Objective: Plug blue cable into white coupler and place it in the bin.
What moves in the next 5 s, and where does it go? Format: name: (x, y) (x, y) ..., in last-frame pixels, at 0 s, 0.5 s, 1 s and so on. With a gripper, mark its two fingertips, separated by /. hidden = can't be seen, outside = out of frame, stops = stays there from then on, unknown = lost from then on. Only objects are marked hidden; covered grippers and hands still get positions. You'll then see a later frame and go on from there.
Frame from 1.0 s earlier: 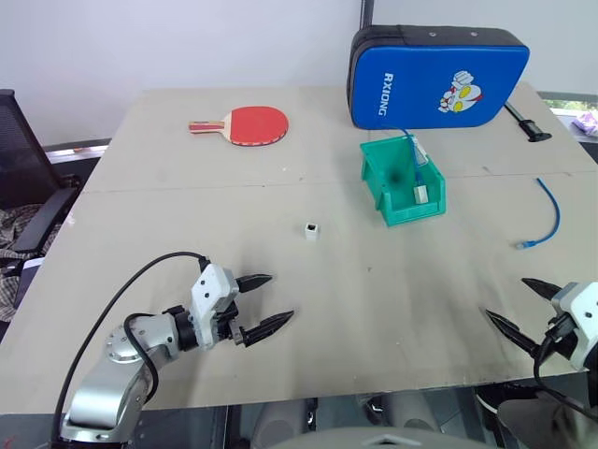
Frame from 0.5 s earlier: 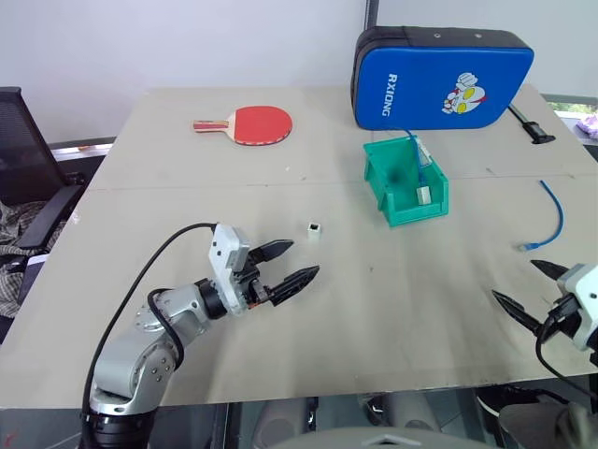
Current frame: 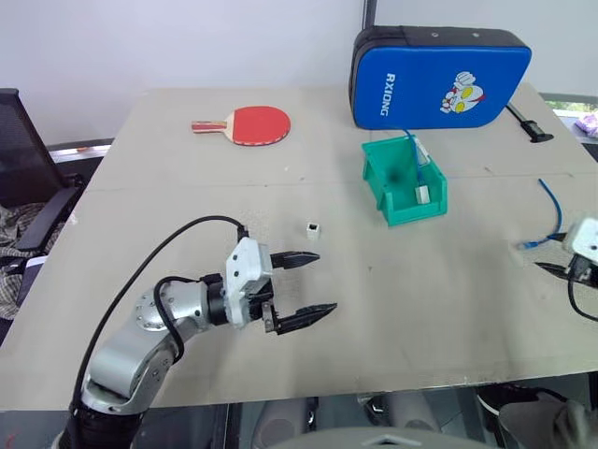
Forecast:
blue network cable: (551, 222) (547, 219) (465, 242) (418, 257) (418, 258) (421, 257) (418, 246) (414, 232) (417, 227) (417, 235) (420, 223)
left gripper: (320, 256)/(337, 304) (315, 269)/(335, 318) (314, 260)/(333, 305) (324, 261)/(340, 299) (353, 266)/(360, 285) (372, 268)/(375, 275) (373, 260)/(375, 264) (372, 249)/(374, 254) (372, 248)/(375, 253) (372, 253)/(375, 257) (373, 253)/(376, 258)
right gripper: (534, 263)/(546, 237) (520, 250)/(521, 233) (427, 267)/(427, 252) (381, 282)/(383, 265) (424, 302)/(436, 282) (435, 304)/(451, 288) (389, 269)/(397, 264) (375, 255)/(381, 249) (375, 254)/(387, 246) (382, 248)/(391, 239) (374, 249)/(380, 244)

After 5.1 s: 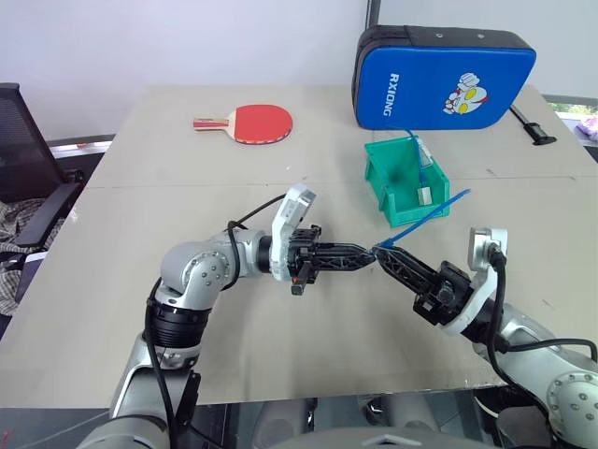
blue network cable: (420, 221) (420, 224) (430, 229) (431, 235) (426, 228) (390, 205) (378, 208) (370, 208) (357, 210) (359, 200) (386, 136)
white cable coupler: hidden hidden (316, 231) (317, 231) (328, 240) (355, 270) (353, 271) (354, 271) (352, 273) (355, 262) (390, 202)
left gripper: (374, 254)/(377, 258) (351, 240)/(358, 253) (305, 212)/(320, 230) (315, 223)/(335, 236) (327, 235)/(343, 243) (360, 264)/(367, 281) (359, 265)/(365, 283) (358, 266)/(365, 284) (355, 267)/(362, 285) (360, 256)/(366, 272) (397, 197)/(404, 207)
right gripper: (372, 250)/(377, 245) (372, 251)/(377, 247) (379, 254)/(384, 250) (381, 261)/(385, 257) (378, 261)/(382, 256) (357, 257)/(362, 248) (353, 268)/(357, 258) (353, 271)/(356, 259) (349, 273)/(351, 261) (354, 273)/(361, 260) (398, 266)/(427, 245)

